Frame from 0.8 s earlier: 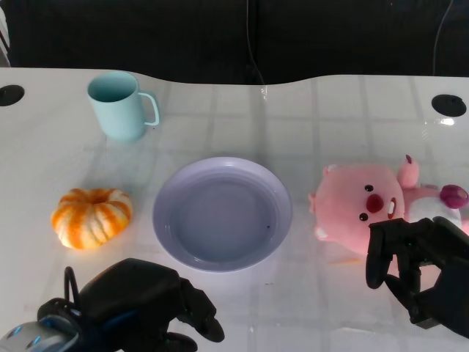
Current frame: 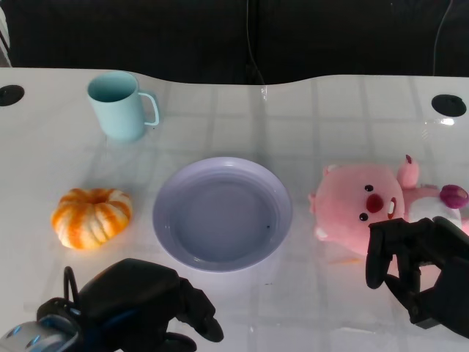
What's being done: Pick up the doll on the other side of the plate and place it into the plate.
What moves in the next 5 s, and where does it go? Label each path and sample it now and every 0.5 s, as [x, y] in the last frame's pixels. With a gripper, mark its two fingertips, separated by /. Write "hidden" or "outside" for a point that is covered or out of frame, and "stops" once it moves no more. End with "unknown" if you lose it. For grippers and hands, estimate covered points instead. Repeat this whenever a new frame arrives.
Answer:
pink plush doll: [390, 210] [390, 210] [390, 210] [390, 210] [390, 210] [392, 206] [391, 199] [378, 193] [353, 186] [328, 178] [287, 178]
left gripper: [194, 346]/[220, 339] [195, 346]/[220, 339] [195, 346]/[221, 340] [196, 347]/[221, 340] [196, 348]/[222, 341] [198, 350]/[224, 344] [199, 351]/[227, 348] [201, 351]/[231, 351] [202, 351]/[232, 351] stops
right gripper: [386, 277]/[374, 286] [379, 259]/[360, 237] [381, 247]/[360, 201] [394, 241]/[380, 185] [407, 236]/[399, 169] [404, 222]/[403, 178] [398, 209]/[402, 177] [386, 203]/[390, 170] [366, 196]/[366, 158] [347, 190]/[341, 147] [307, 187]/[300, 143]

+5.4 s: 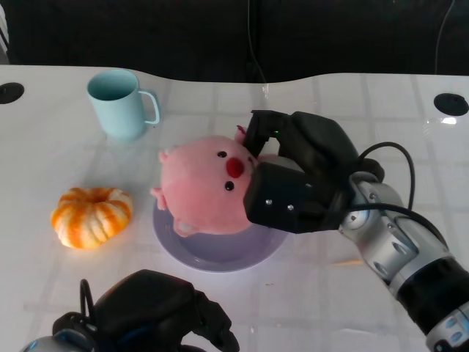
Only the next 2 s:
pink plush doll: [234, 187] [214, 198] [233, 189] stops
left gripper: [207, 351]/[237, 351] [207, 351]/[237, 351] [207, 351]/[236, 349] [205, 351]/[233, 346] [200, 350]/[227, 345]
right gripper: [251, 187]/[248, 150] [238, 191]/[219, 137] [267, 172]/[245, 122] [338, 230]/[314, 196] [381, 267]/[358, 266]

